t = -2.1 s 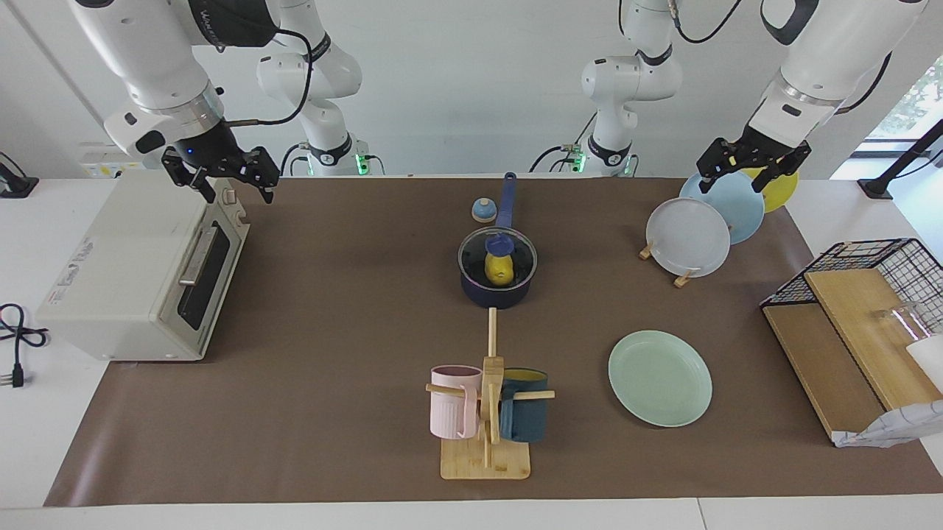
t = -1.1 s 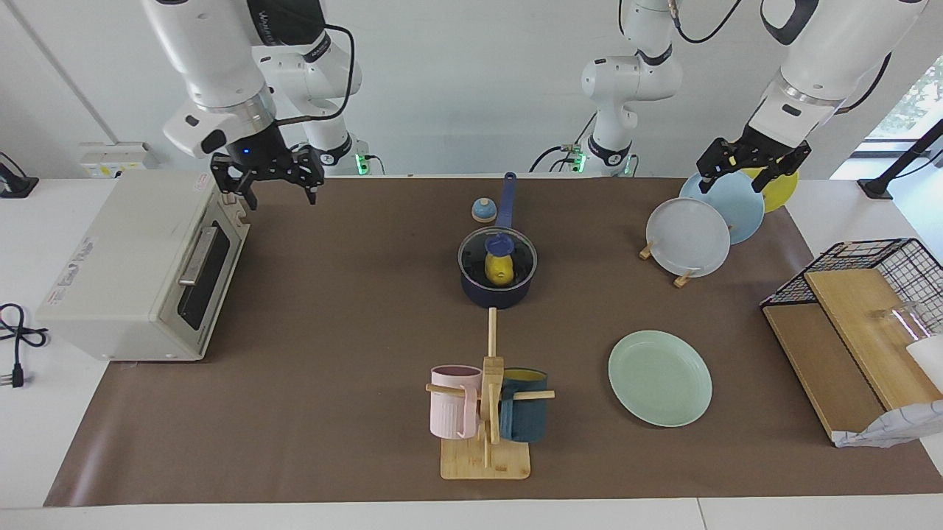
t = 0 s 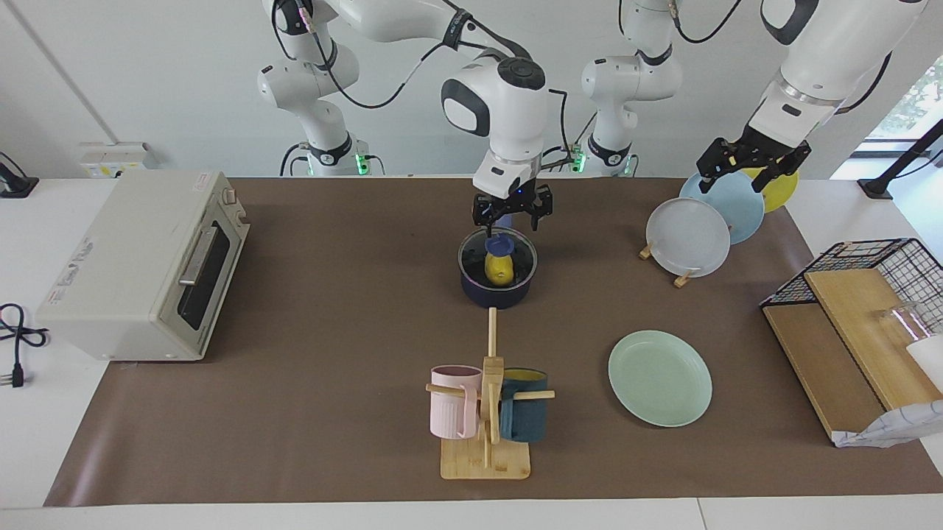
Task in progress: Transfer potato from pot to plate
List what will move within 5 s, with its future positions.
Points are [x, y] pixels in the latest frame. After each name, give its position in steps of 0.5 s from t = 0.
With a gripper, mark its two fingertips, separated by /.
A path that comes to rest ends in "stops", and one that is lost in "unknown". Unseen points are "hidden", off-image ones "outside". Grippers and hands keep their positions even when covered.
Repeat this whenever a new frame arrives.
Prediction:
glass lid with blue knob: [498, 258] [498, 258] [497, 258] [495, 258] [462, 272] [383, 290] [319, 295] [308, 293] stops
robot's left gripper: [707, 189]/[756, 188] [707, 189]/[756, 188] [707, 189]/[756, 188] [707, 189]/[756, 188] [705, 189]/[754, 188] [686, 192]/[735, 189] [590, 205]/[636, 197] [523, 236]/[564, 229] [488, 263]/[527, 256] [480, 268]/[518, 262] [481, 269]/[518, 262]
robot's right gripper: [490, 236]/[531, 230] [483, 250]/[522, 243] [480, 255]/[514, 249] [484, 255]/[512, 250] [445, 269]/[474, 262] [341, 292]/[372, 283] [299, 292]/[328, 284] [295, 291]/[323, 283] [286, 290]/[326, 278] [258, 262]/[307, 252] [228, 207]/[283, 206]

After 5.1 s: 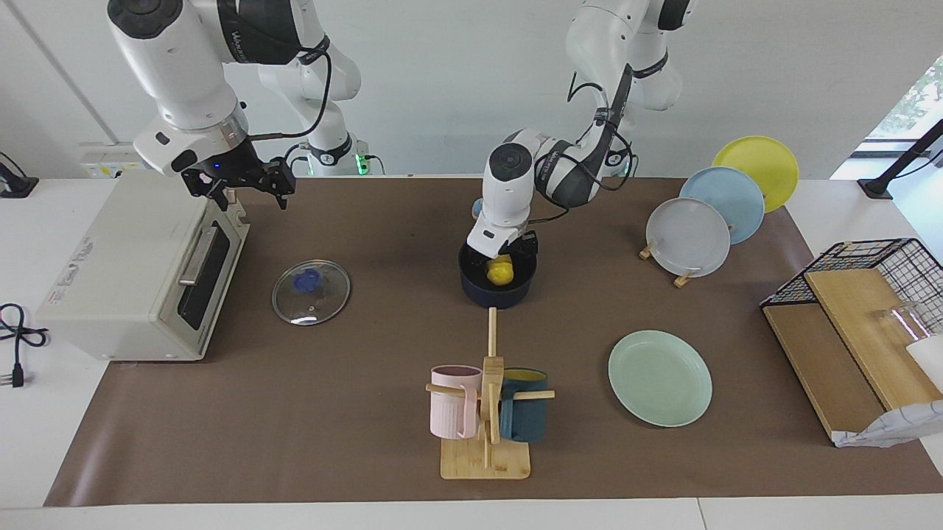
yellow potato: [500, 266] [500, 266] [500, 266] [514, 263] [579, 268] [642, 313] [668, 364] [671, 380] stops
robot's left gripper: [481, 269]/[518, 262] [481, 267]/[517, 260] [488, 267]/[510, 263] [495, 262]/[518, 257] [575, 256]/[601, 251] [648, 307]/[674, 304] [659, 362]/[685, 361] [661, 375]/[687, 374] [660, 367]/[703, 366] [713, 270]/[763, 268] [711, 193]/[759, 191]
robot's right gripper: [227, 207]/[281, 206] [223, 197]/[278, 197] [214, 189]/[268, 190] [206, 195]/[261, 197] [207, 196]/[262, 198] [209, 200]/[263, 201] [209, 199]/[263, 201] [207, 199]/[262, 201] [196, 200]/[251, 202] stops

